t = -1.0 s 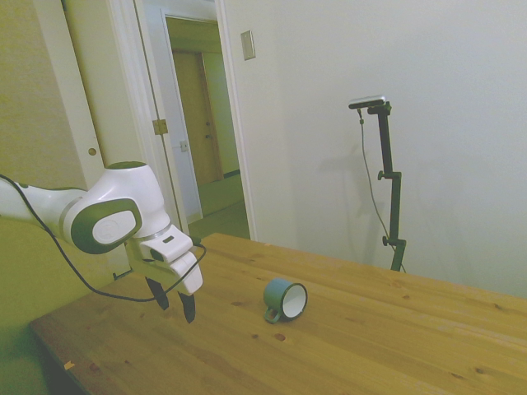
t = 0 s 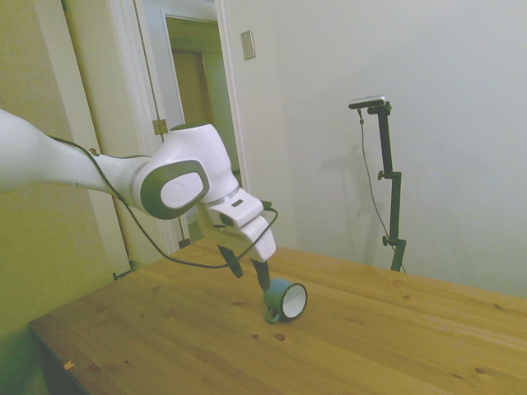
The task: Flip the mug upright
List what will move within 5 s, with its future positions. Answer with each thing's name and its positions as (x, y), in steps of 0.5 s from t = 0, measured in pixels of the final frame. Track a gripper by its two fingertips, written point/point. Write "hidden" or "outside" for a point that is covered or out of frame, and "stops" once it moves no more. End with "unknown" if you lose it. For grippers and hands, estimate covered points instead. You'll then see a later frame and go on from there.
teal enamel mug: (285, 300) (285, 300) (285, 300) (285, 300) (285, 300) (285, 299) (288, 299) (290, 298) (292, 296) (294, 286) (268, 290)
gripper: (271, 289)/(247, 276) (295, 297)/(272, 282) (315, 297)/(290, 278) (312, 297)/(289, 277) (297, 297)/(275, 275) (291, 300)/(270, 277) (289, 299)/(269, 274) (286, 298)/(273, 281) (281, 288)/(279, 286) (284, 278)/(284, 278) (260, 285)/(260, 285)

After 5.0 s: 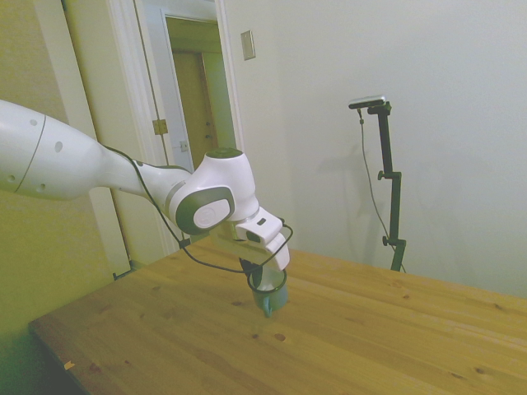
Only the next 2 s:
teal enamel mug: (268, 290) (267, 312) (274, 321) (278, 320) (280, 321)
gripper: (260, 285)/(260, 285) (256, 305)/(256, 305) (264, 314)/(264, 314) (267, 312)/(267, 312) (270, 300)/(264, 297)

